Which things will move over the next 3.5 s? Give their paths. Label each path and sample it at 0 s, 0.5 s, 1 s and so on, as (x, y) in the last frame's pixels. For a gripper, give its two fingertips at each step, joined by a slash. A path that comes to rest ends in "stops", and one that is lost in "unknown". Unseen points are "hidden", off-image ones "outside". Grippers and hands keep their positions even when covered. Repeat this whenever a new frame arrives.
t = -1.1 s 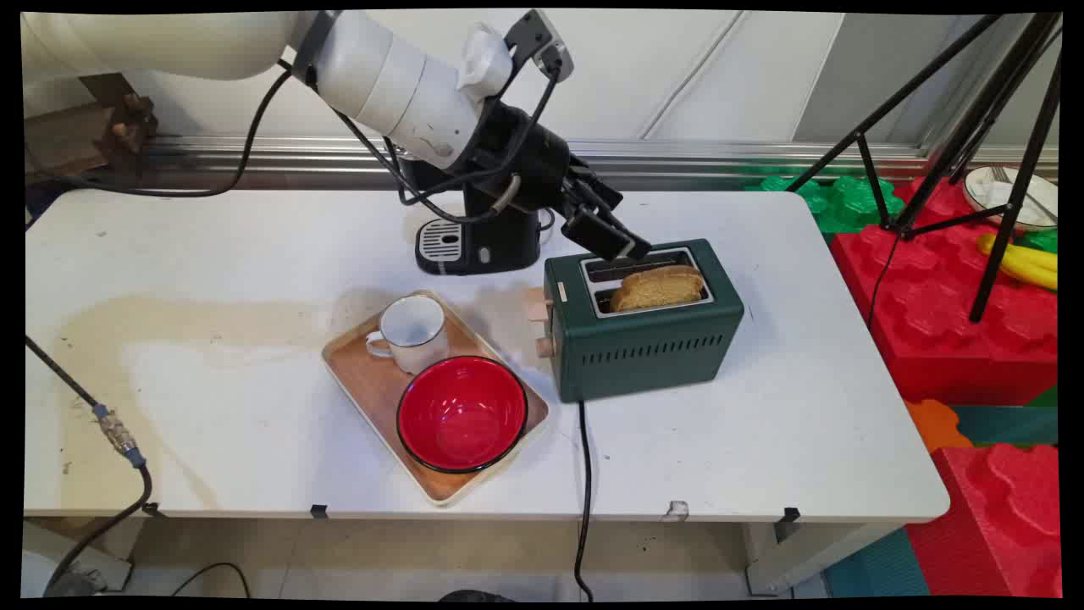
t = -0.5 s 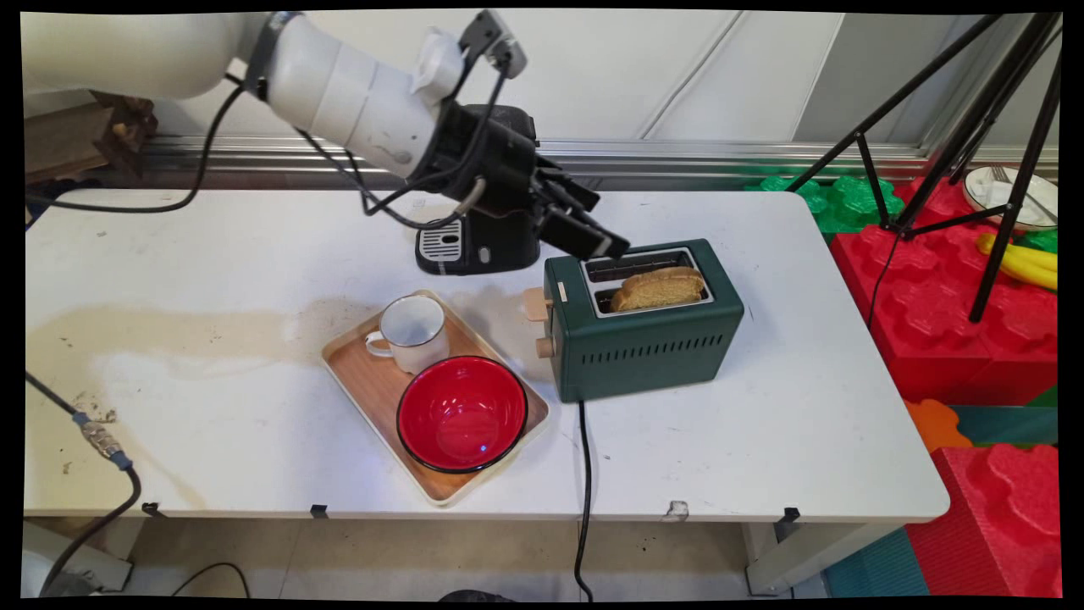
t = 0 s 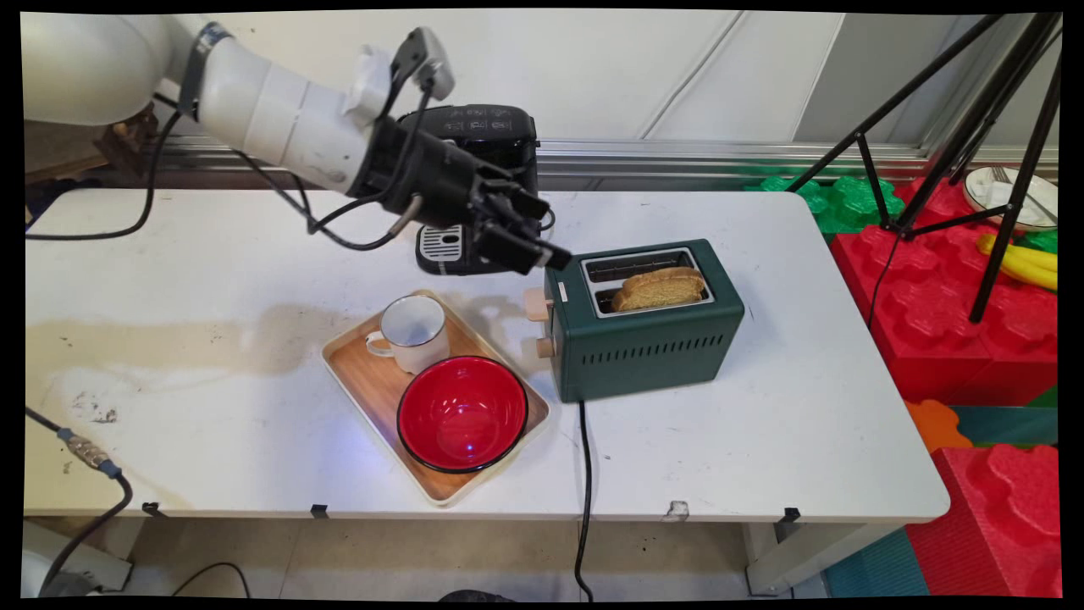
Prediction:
black robot gripper: (562, 266)/(569, 256) (529, 281)/(535, 271) (515, 286)/(520, 276) (510, 285)/(515, 275) (514, 295)/(520, 284) (525, 299)/(532, 289) (538, 306)/(544, 296) (544, 312)/(549, 302)

